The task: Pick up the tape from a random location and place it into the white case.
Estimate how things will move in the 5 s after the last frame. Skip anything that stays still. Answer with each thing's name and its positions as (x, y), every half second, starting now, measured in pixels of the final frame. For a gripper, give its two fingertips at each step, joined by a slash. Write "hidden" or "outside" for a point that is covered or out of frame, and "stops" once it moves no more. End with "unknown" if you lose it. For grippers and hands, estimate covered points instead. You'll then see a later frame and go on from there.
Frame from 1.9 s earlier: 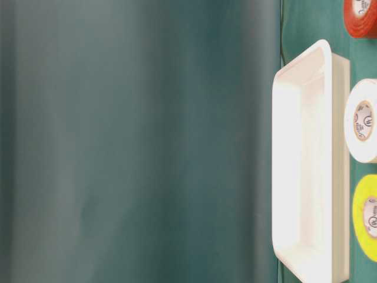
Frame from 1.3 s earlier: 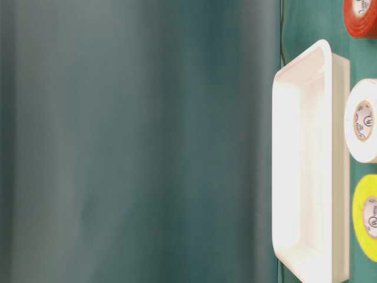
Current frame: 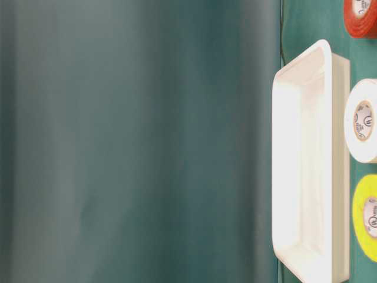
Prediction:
black robot gripper: outside outside outside (61, 37)/(81, 57) (75, 29)/(92, 51) (134, 24)/(142, 47) (174, 30)/(173, 51) (185, 38)/(182, 56) (193, 42)/(189, 46) (206, 37)/(203, 40) (267, 29)/(264, 29)

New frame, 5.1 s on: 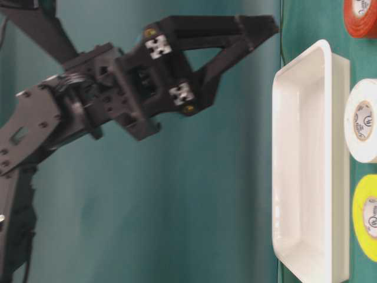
black tape roll: hidden hidden hidden hidden hidden hidden hidden (296, 41) (188, 43) (108, 39) (107, 40)
black robot gripper: (277, 27)/(274, 28) (366, 32)/(362, 32) outside outside outside outside outside (305, 40)/(302, 41) (202, 39)/(198, 41) (131, 37)/(125, 40) (131, 38)/(125, 41)

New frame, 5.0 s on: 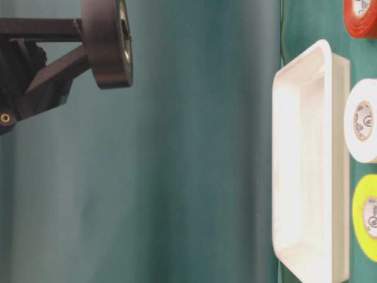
black tape roll: (107, 40) (111, 40) (128, 51) (148, 85) (157, 115) (165, 139) (170, 153) (175, 167) (222, 176) (272, 177) (298, 179)
black robot gripper: (131, 38)/(125, 41) (134, 39)/(128, 42) (145, 52)/(140, 55) (158, 87)/(155, 88) (166, 116)/(163, 117) (172, 140)/(169, 142) (178, 154)/(175, 155) (183, 167)/(180, 168) (230, 176)/(227, 177) (279, 178)/(276, 178) (304, 179)/(300, 180)

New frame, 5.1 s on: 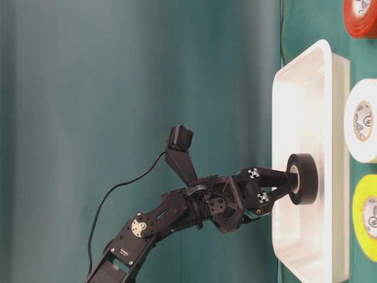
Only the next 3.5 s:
black tape roll: (302, 179) (309, 179) (317, 179) stops
black robot gripper: (308, 180)/(305, 180) (307, 180)/(305, 178) (304, 178)/(300, 177) (271, 178)/(268, 177) (231, 181)/(227, 181) (195, 185)/(191, 186) (190, 187)/(187, 186) (191, 186)/(187, 185)

